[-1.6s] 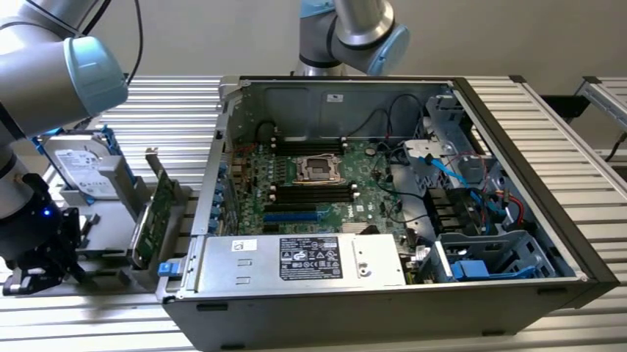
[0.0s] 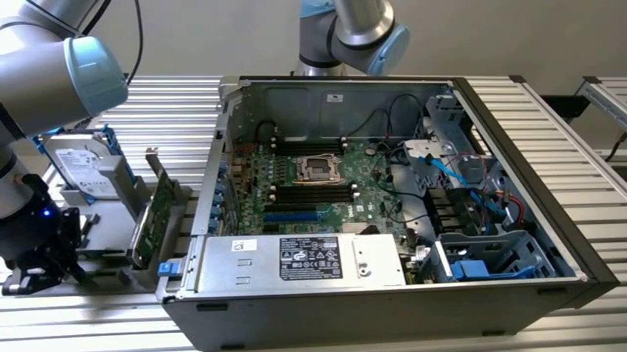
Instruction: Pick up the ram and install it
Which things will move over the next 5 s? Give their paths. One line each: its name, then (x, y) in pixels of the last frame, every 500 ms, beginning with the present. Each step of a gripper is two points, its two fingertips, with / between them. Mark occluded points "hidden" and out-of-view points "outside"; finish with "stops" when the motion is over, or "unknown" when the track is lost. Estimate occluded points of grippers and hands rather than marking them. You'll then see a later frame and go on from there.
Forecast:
green RAM stick: (71, 277) (70, 276) (69, 275) (66, 272) (63, 267) (60, 260) (57, 252) (54, 245) (51, 237) (54, 226) (58, 214)
gripper: (76, 279)/(75, 281) (76, 279)/(75, 281) (75, 278)/(74, 281) (73, 276)/(72, 279) (69, 272)/(67, 275) (61, 266)/(60, 268) (55, 258)/(53, 260) (54, 248)/(52, 251) (57, 238)/(55, 241) (62, 227)/(60, 230) (67, 215)/(66, 218)

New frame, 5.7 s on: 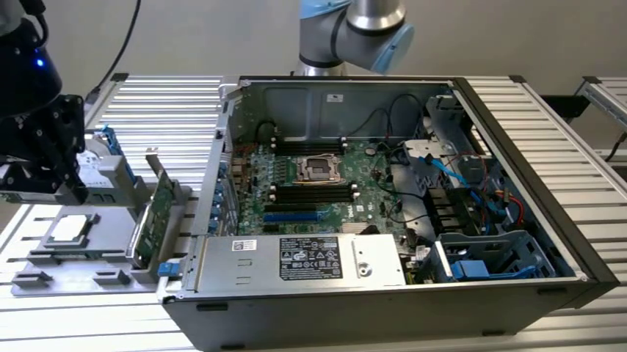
green RAM stick: (65, 197) (72, 181) (82, 164) (96, 149) (113, 145) (128, 141) (141, 137) (155, 133) (171, 127) (188, 122) (207, 119)
gripper: (76, 196)/(75, 199) (84, 181)/(82, 184) (94, 165)/(92, 168) (109, 150)/(107, 153) (128, 146)/(127, 149) (140, 144)/(139, 147) (154, 140)/(153, 142) (168, 134)/(167, 136) (181, 128)/(181, 131) (195, 124)/(194, 126) (215, 121)/(214, 123)

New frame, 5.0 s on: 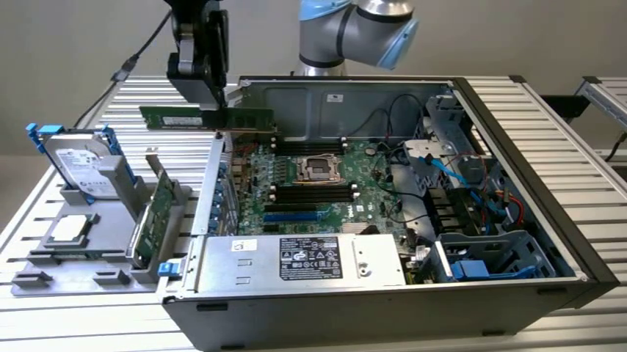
green RAM stick: (207, 119) (229, 118) (248, 116) (265, 115) (278, 115) (287, 115) (294, 115) (302, 115) (309, 115) (312, 118) (312, 122)
gripper: (215, 121)/(214, 123) (236, 119)/(236, 121) (256, 117)/(255, 119) (272, 116)/(272, 118) (285, 116)/(285, 118) (301, 115)/(301, 117) (309, 114)/(309, 116) (312, 114)/(312, 116) (315, 116)/(315, 118) (317, 119)/(317, 120) (317, 123)/(317, 124)

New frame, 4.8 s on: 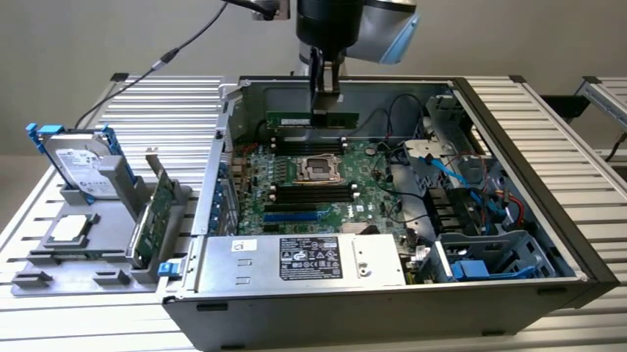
green RAM stick: (312, 120) (312, 125) (314, 130) (315, 134) (315, 137) (315, 139) (315, 139) (315, 140) (315, 143) (315, 148) (315, 152)
gripper: (317, 121)/(317, 123) (317, 125)/(317, 127) (318, 130)/(318, 132) (319, 135)/(320, 136) (320, 139)/(321, 141) (320, 140)/(321, 141) (320, 140)/(321, 141) (320, 140)/(321, 141) (320, 143)/(320, 145) (320, 148)/(320, 149) (320, 152)/(320, 153)

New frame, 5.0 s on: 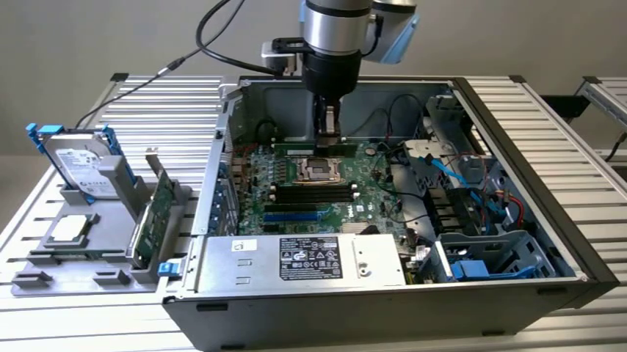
green RAM stick: (315, 152) (315, 156) (315, 161) (315, 166) (315, 172) (315, 178) (315, 181) stops
gripper: (320, 152)/(320, 153) (319, 156)/(320, 158) (319, 162)/(319, 163) (319, 167)/(319, 168) (319, 172)/(319, 174) (319, 177)/(319, 179) (319, 182)/(319, 183) stops

